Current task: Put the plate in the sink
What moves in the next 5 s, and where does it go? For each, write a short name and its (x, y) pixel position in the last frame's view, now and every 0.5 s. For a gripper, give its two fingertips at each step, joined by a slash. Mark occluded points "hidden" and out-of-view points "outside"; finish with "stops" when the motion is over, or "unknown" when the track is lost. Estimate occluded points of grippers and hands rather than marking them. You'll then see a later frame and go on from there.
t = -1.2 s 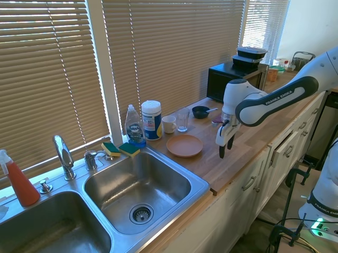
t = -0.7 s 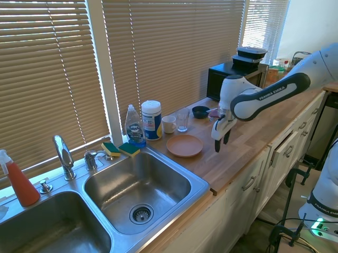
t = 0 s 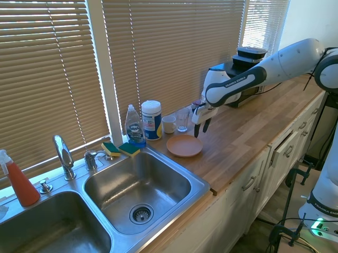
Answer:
orange plate: (184, 146) (184, 146) (184, 146) (184, 146) (183, 147) (182, 148) (181, 146) (170, 148) (156, 156) (145, 174) (136, 195)
gripper: (203, 133)/(196, 139) (196, 137)/(189, 141) (195, 140)/(187, 143) (193, 142)/(188, 144) (192, 142)/(189, 143) (190, 143)/(190, 143) (189, 139)/(189, 139) (180, 136)/(180, 136) (168, 144)/(168, 144) (153, 160)/(153, 160) (146, 182)/(146, 182)

